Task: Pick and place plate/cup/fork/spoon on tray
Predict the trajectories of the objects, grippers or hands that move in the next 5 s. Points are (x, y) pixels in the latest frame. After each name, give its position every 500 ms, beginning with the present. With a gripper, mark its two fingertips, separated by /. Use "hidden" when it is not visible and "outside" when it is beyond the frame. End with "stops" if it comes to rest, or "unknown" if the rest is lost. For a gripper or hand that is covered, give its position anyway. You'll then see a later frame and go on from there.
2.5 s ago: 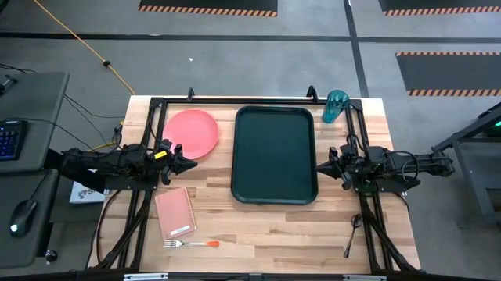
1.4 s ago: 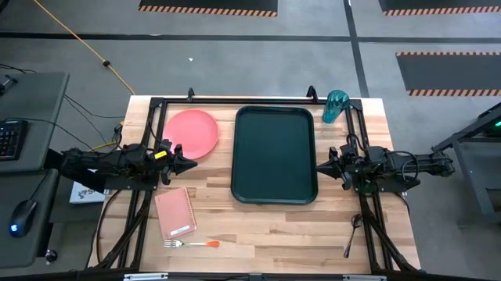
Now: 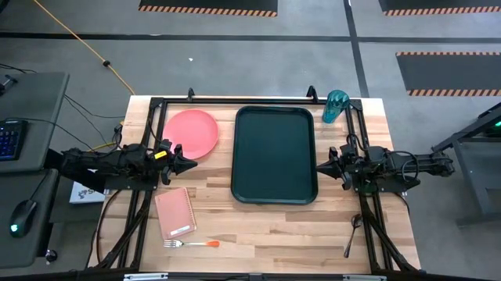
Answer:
pink plate: (190, 134) (190, 134) (190, 134) (190, 134) (190, 134) (190, 134) (190, 134) (190, 134) (190, 134) (188, 130) (202, 123)
robot's left gripper: (198, 165)/(198, 165) (198, 165)/(198, 165) (198, 165)/(198, 165) (198, 165)/(198, 165) (195, 149)/(195, 149) (198, 119)/(201, 123) (206, 137)/(213, 143) (208, 144)/(215, 151) (204, 145)/(210, 152) (201, 145)/(202, 145) (213, 137)/(213, 137)

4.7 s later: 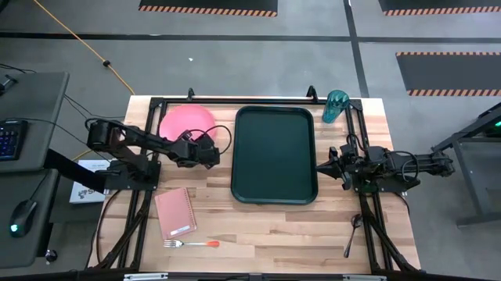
pink plate: (187, 129) (212, 119) (263, 124) (269, 131) (274, 138) stops
robot's left gripper: (203, 144)/(203, 145) (223, 131)/(224, 131) (261, 151)/(261, 151) (268, 160)/(268, 160) (269, 158)/(269, 158) (270, 158)/(270, 159) (269, 156)/(269, 158) (270, 154)/(270, 160) (273, 155)/(273, 162) (279, 153)/(279, 161) (250, 137)/(250, 145)

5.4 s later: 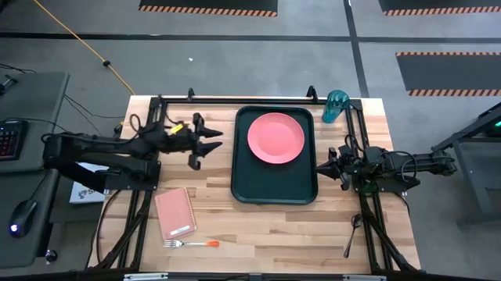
translucent teal cup: (335, 106) (335, 106) (335, 106) (335, 106) (335, 106) (335, 106) (335, 106) (319, 95) (276, 139) (251, 168) (251, 175)
robot's right gripper: (314, 170)/(314, 170) (314, 159)/(314, 159) (329, 133)/(329, 133) (323, 109)/(328, 106) (325, 105)/(336, 101) (324, 108)/(335, 104) (327, 108)/(331, 106) (317, 97)/(317, 97) (264, 159)/(264, 158) (255, 175)/(255, 175) (257, 183)/(257, 182)

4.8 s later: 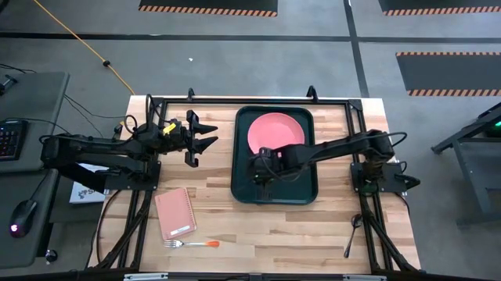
translucent teal cup: (252, 172) (250, 179) (250, 181) (248, 184) (248, 185) (249, 182) stops
robot's right gripper: (256, 179)/(256, 179) (256, 183)/(256, 183) (255, 184)/(255, 183) (251, 185)/(251, 182) (250, 186)/(250, 175) (250, 180)/(250, 179) (255, 183)/(255, 183) (255, 188)/(255, 188) (253, 189)/(253, 186) (253, 191)/(253, 179) (271, 175)/(270, 163)

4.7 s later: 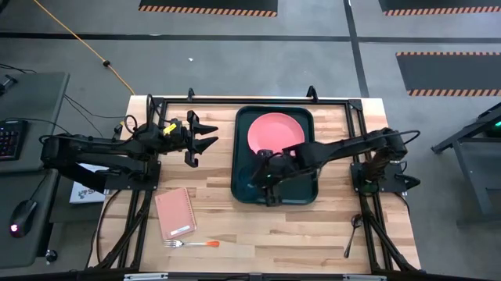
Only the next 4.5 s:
robot's right gripper: (257, 191)/(256, 178) (274, 164)/(274, 153) (289, 138)/(292, 134) (295, 120)/(295, 120) (287, 110)/(287, 110) (282, 111)/(282, 111) (280, 113)/(280, 113) (282, 114)/(282, 114) (302, 143)/(302, 143) (330, 208)/(330, 208)

